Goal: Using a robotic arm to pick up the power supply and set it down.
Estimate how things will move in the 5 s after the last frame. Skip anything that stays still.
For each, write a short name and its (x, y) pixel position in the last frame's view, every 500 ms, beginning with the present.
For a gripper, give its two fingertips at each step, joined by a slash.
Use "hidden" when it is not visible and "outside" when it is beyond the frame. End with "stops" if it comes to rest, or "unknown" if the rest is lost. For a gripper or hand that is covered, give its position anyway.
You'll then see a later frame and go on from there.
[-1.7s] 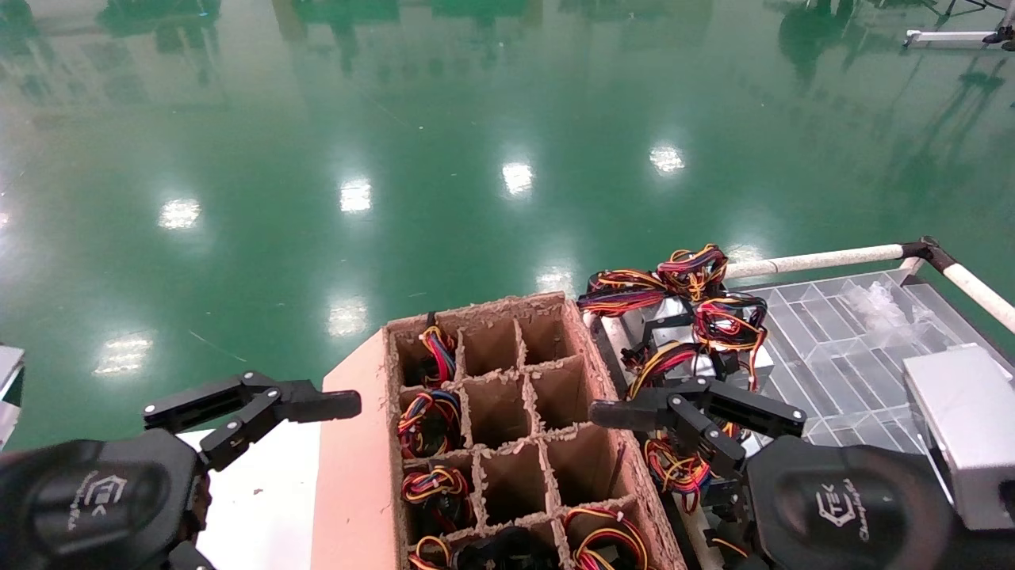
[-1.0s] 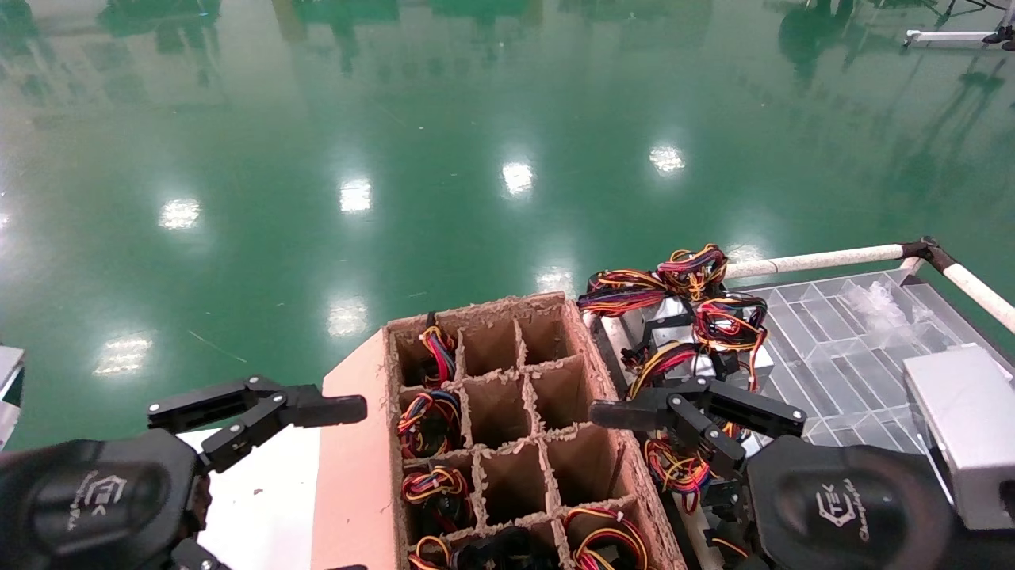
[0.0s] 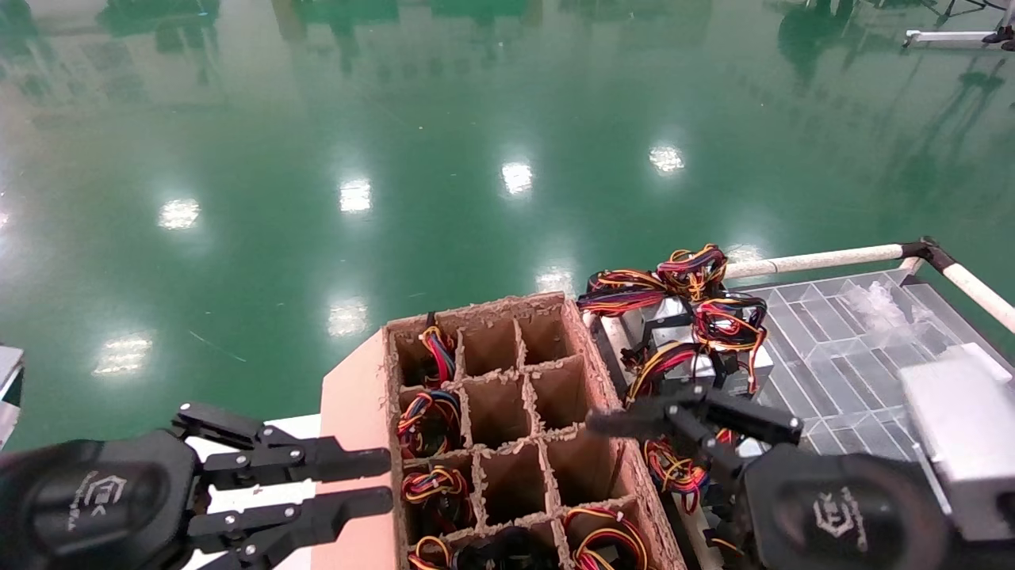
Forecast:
grey power supply with coloured cables: (606, 553) (606, 553) (606, 553) (606, 553) (606, 553) (603, 555) (592, 548) (586, 489) (632, 284) (789, 298) (842, 340)
robot's left gripper: (386, 502)/(385, 449) (388, 480)/(388, 469) (388, 479)/(388, 470) (387, 489)/(387, 460) (379, 527)/(378, 431) (362, 564)/(364, 409) outside/(357, 402) stops
robot's right gripper: outside/(597, 462) outside/(589, 515) outside/(601, 524) outside/(615, 519) outside/(616, 531) (616, 568)/(615, 542) (613, 539)/(612, 532) (595, 425)/(595, 420) (656, 235)/(657, 229) (816, 156)/(817, 150) (917, 236)/(918, 230)

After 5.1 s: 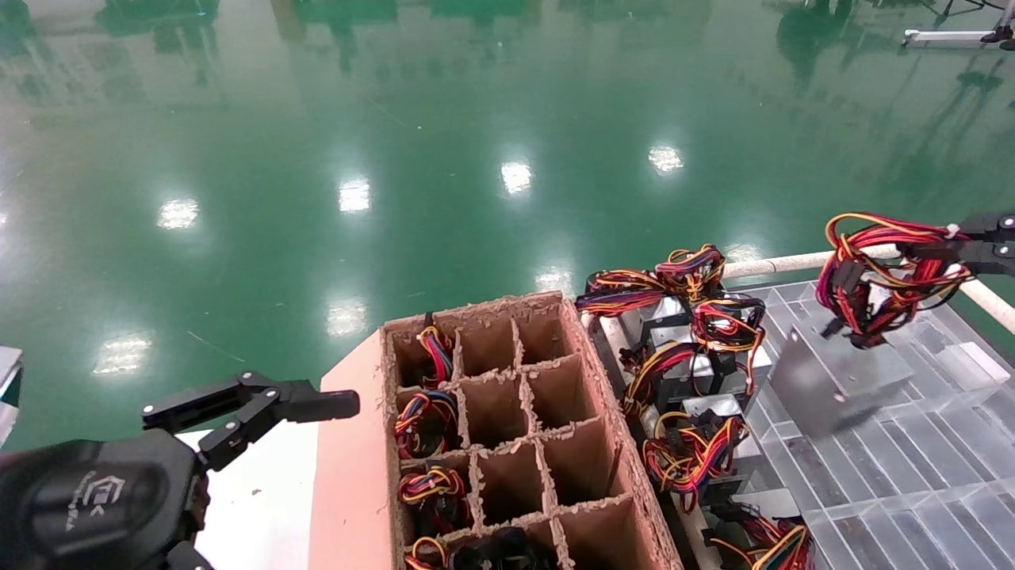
grey power supply with coloured cables: (847, 347) (826, 373) (806, 400) (785, 426) (798, 419) (800, 410) (768, 393) (761, 382) (775, 401) (789, 420) (791, 430)
robot's right gripper: (921, 250)/(922, 245) (892, 321)/(893, 316) (841, 357)/(842, 353) (844, 369)/(845, 365) (873, 346)/(874, 342) (861, 326)/(863, 323) (812, 313)/(813, 309) (795, 316)/(797, 313) (819, 338)/(821, 335) (863, 372)/(865, 369) (870, 388)/(873, 384)

